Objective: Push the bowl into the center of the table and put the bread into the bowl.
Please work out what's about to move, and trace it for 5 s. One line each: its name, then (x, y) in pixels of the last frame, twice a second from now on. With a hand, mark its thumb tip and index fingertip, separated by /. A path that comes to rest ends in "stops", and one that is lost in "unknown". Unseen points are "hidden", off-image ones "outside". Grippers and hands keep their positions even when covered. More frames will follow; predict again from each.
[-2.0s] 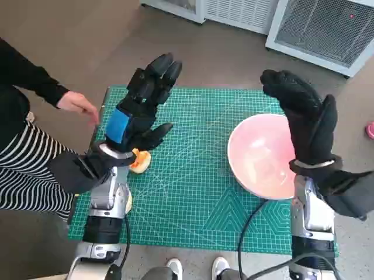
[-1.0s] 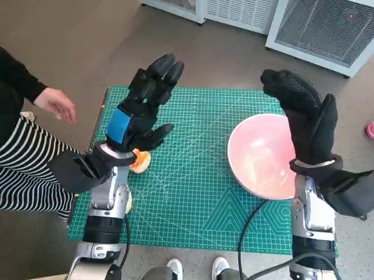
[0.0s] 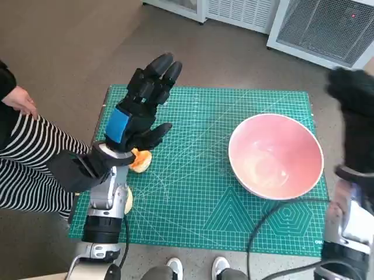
pink bowl: (275, 156) (275, 156) (275, 156) (272, 154) (269, 152) (251, 150) (235, 148) (218, 147) (212, 146) stops
left robot hand: (171, 124)/(171, 55) (168, 124)/(168, 55) (167, 125)/(166, 57) (165, 126)/(163, 58) (162, 126)/(159, 58) (157, 127)/(153, 58) (154, 128)/(148, 58) (153, 128)/(147, 59) (152, 130)/(146, 62) (150, 131)/(143, 63) (146, 132)/(141, 61)
right robot hand: (373, 96)/(331, 72) (373, 128)/(372, 108) (373, 138)/(359, 125) (360, 135)/(338, 124) (342, 129)/(314, 119) (319, 119)/(291, 112) (302, 109)/(274, 104) (286, 103)/(258, 99) (283, 98)/(255, 95) (299, 90)/(264, 81) (313, 89)/(266, 71)
human hand: (28, 113)/(37, 118) (32, 101)/(42, 105) (32, 109)/(42, 113) (31, 111)/(41, 117) (31, 113)/(40, 119) (27, 119)/(36, 120) (27, 118)/(34, 117) (27, 119)/(35, 117) (30, 115)/(39, 118) stops

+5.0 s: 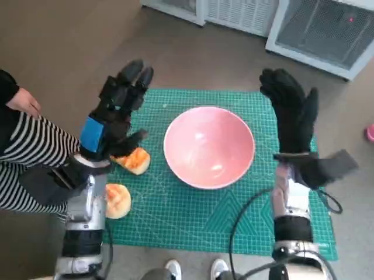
oblong striped bread: (130, 153) (130, 153) (130, 153) (130, 153) (130, 153) (130, 153) (132, 142) (137, 118) (142, 93) (163, 89) (200, 109)
left robot hand: (146, 132)/(141, 61) (128, 131)/(137, 67) (112, 142)/(137, 90) (110, 151)/(141, 109) (115, 157)/(146, 122) (119, 161)/(149, 131) (124, 153)/(153, 126) (129, 132)/(158, 103) (135, 110)/(163, 81) (154, 105)/(185, 79) (188, 120)/(225, 101)
right robot hand: (314, 89)/(266, 71) (329, 102)/(262, 70) (330, 109)/(263, 78) (330, 111)/(263, 81) (330, 113)/(264, 83) (332, 115)/(265, 86) (332, 116)/(266, 87) (332, 116)/(266, 87) (332, 116)/(265, 88) (333, 118)/(266, 89) (334, 121)/(268, 91)
human hand: (30, 114)/(39, 118) (27, 114)/(36, 117) (29, 108)/(38, 111) (24, 112)/(33, 113) (22, 117)/(31, 116) (22, 121)/(31, 116) (22, 123)/(31, 117) outside outside outside (24, 119)/(31, 119)

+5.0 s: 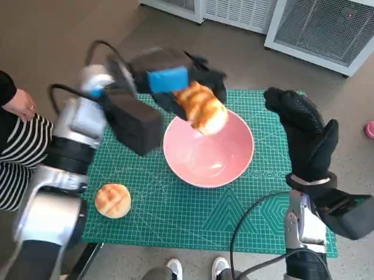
oblong striped bread: (200, 107) (206, 130) (204, 140) (209, 144) (203, 151) stops
round bread bun: (114, 200) (114, 200) (114, 200) (114, 200) (114, 200) (114, 200) (114, 200) (114, 200) (114, 200) (116, 196) (112, 188)
left robot hand: (188, 119)/(224, 99) (191, 136)/(228, 124) (181, 141)/(225, 121) (152, 134)/(198, 95) (100, 142)/(146, 91) (71, 186)/(117, 139) (75, 206)/(119, 160) (89, 213)/(132, 171) (110, 218)/(148, 182) (115, 211)/(145, 190) (112, 203)/(136, 191)
right robot hand: (334, 121)/(268, 91) (340, 126)/(273, 94) (344, 128)/(277, 95) (342, 129)/(274, 95) (337, 129)/(270, 96) (331, 127)/(265, 96) (329, 123)/(262, 95) (330, 123)/(262, 96) (334, 124)/(266, 97) (338, 126)/(269, 99) (340, 127)/(271, 99)
human hand: (24, 120)/(31, 119) (29, 116)/(37, 116) (28, 116)/(36, 117) (26, 117)/(34, 118) outside (30, 115)/(39, 116) (31, 113)/(37, 117) (30, 113)/(37, 117) (30, 114)/(39, 119) (31, 114)/(40, 119) (29, 123)/(39, 129)

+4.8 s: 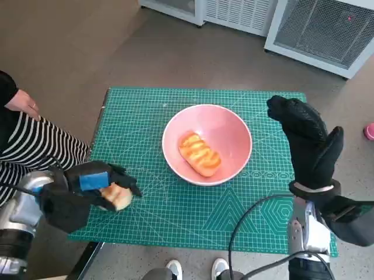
round bread bun: (115, 195) (108, 178) (119, 138) (182, 102) (221, 113) (220, 127) (219, 139) stops
left robot hand: (115, 210)/(140, 195) (109, 193)/(130, 184) (121, 157)/(139, 149) (185, 123)/(206, 115) (224, 130)/(243, 125) (216, 141)/(245, 129) (207, 145)/(242, 122) (196, 123)/(215, 75) (185, 102)/(187, 28) (178, 100)/(179, 23) (175, 104)/(177, 28)
right robot hand: (340, 128)/(270, 99) (340, 126)/(272, 98) (339, 125)/(272, 97) (338, 124)/(271, 96) (343, 129)/(275, 100) (348, 132)/(280, 100) (354, 130)/(284, 96) (363, 113)/(288, 78) (372, 96)/(291, 60) (371, 85)/(289, 52) (368, 78)/(286, 49)
human hand: (30, 114)/(39, 120) (29, 136)/(38, 141) outside (18, 157)/(26, 161) (43, 92)/(54, 89) (32, 100)/(42, 102) (23, 107)/(31, 112) (22, 108)/(30, 112) (21, 109)/(29, 112) (20, 110)/(29, 114) (20, 112)/(29, 116)

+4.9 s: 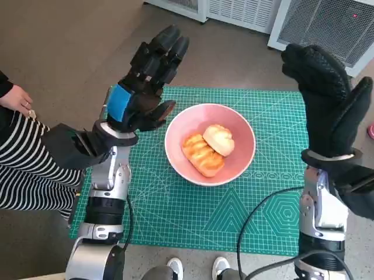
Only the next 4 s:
left robot hand: (174, 103)/(176, 27) (179, 105)/(180, 30) (183, 107)/(184, 33) (183, 110)/(183, 36) (183, 112)/(183, 38) (184, 112)/(185, 38) (184, 113)/(185, 39) (183, 113)/(183, 41) (181, 113)/(180, 43)
right robot hand: (368, 78)/(286, 48) (368, 79)/(286, 49) (365, 82)/(286, 52) (360, 88)/(284, 58) (359, 89)/(284, 60) (359, 90)/(285, 61) (359, 91)/(285, 62) (358, 90)/(284, 61) (355, 87)/(283, 60)
human hand: (20, 111)/(29, 116) (21, 113)/(30, 118) (22, 114)/(31, 121) (20, 117)/(29, 123) (20, 117)/(28, 123) (20, 123)/(29, 128) (19, 132)/(29, 136) (19, 135)/(28, 139) (19, 136)/(28, 140)

